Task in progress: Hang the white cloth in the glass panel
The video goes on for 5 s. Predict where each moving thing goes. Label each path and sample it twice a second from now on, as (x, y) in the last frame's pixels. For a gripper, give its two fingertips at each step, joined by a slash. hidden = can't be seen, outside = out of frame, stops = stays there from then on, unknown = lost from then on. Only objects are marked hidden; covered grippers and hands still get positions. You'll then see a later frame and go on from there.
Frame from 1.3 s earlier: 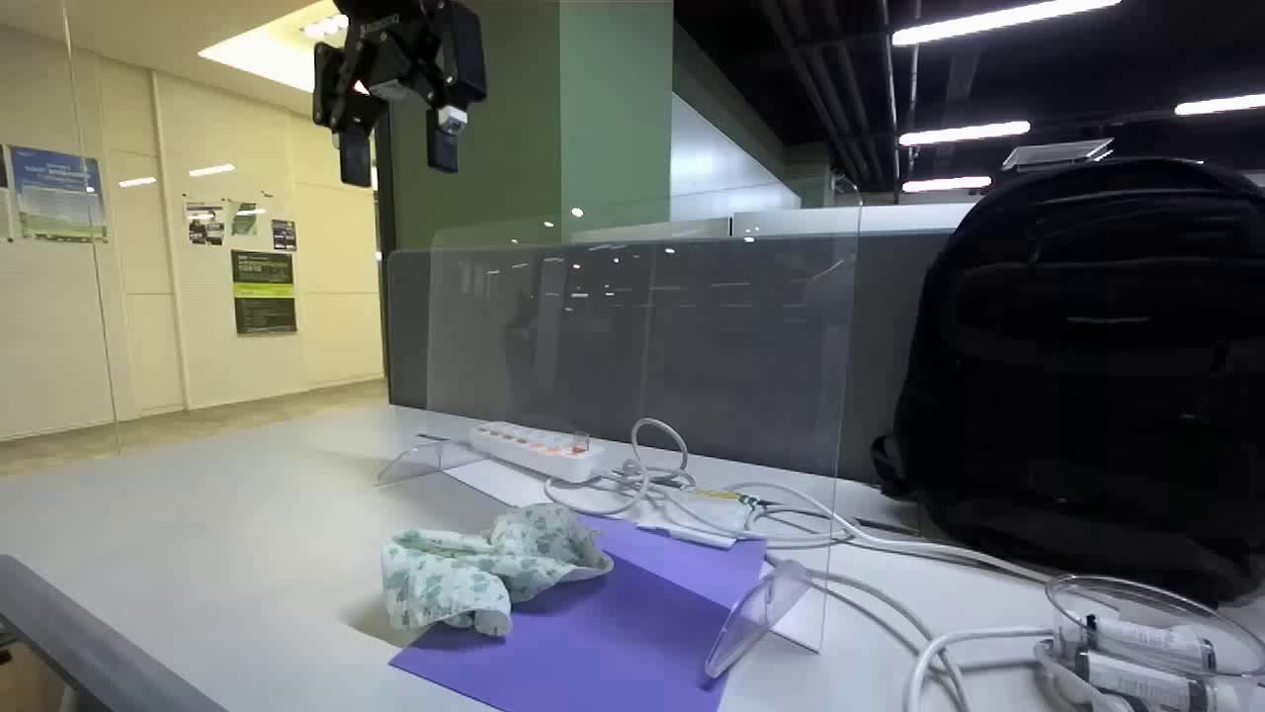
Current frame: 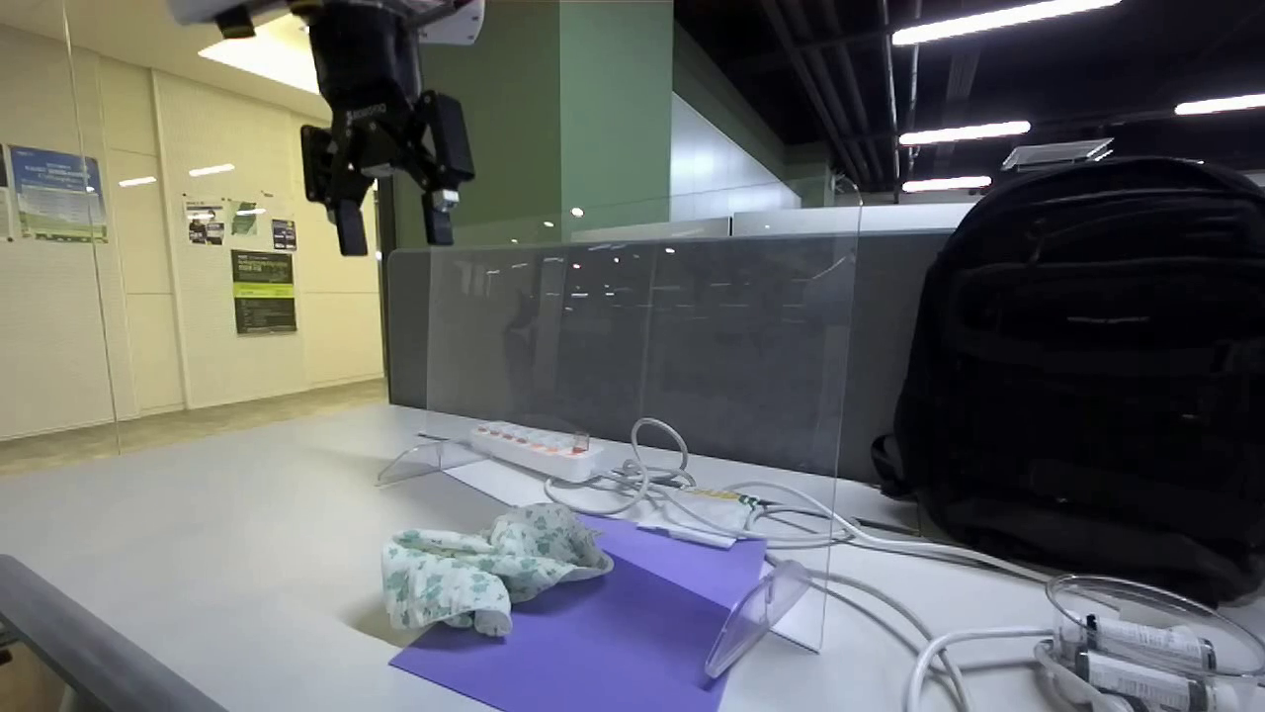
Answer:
white cloth with green pattern: (488, 568) (488, 568) (488, 568) (488, 568) (488, 568) (488, 568) (488, 568) (488, 568) (487, 564) (488, 544) (478, 470)
gripper: (439, 244)/(359, 255) (397, 371)/(330, 372) (391, 451)/(331, 438) (405, 446)/(345, 435) (448, 480)/(392, 471) (433, 532)/(381, 518) (429, 551)/(379, 533) (422, 560)/(391, 548) (414, 552)/(409, 550) (435, 500)/(434, 500) (451, 381)/(450, 381)

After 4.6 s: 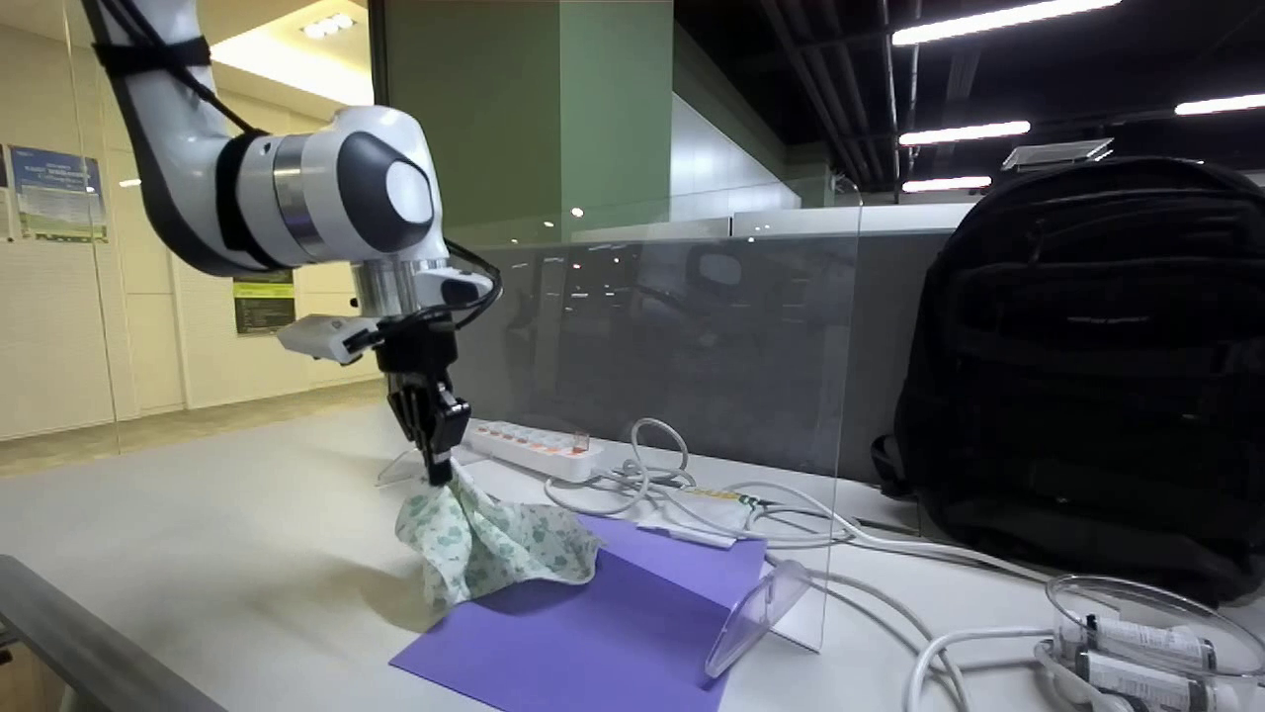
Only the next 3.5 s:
white cloth with green pattern: (488, 540) (475, 453) (468, 413) (491, 373) (523, 296) (535, 235) (551, 251) (553, 257)
gripper: (442, 479)/(442, 478) (452, 357)/(451, 357) (448, 315)/(447, 315) (481, 276)/(481, 276) (529, 201)/(529, 201) (566, 143)/(566, 143) (603, 182)/(602, 182) (611, 216)/(610, 215)

